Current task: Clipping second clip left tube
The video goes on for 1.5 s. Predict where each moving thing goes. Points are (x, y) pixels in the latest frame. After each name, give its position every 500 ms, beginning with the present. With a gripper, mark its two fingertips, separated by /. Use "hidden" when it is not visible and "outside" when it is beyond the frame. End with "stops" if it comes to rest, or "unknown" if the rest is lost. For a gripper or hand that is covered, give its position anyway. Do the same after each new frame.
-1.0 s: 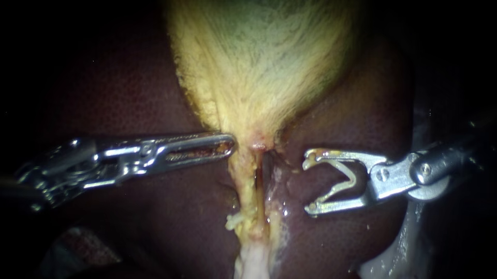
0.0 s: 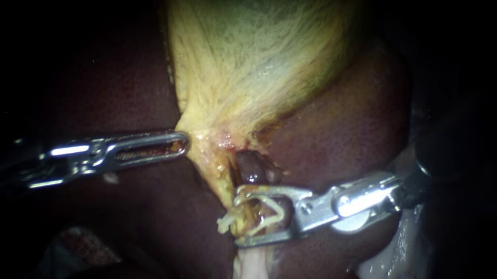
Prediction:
white surgical clip: (261, 218) (250, 209) (247, 208) (238, 212)
right gripper: (235, 201)/(236, 243) (227, 194)/(227, 234) (230, 191)/(226, 230) (227, 194)/(216, 234)

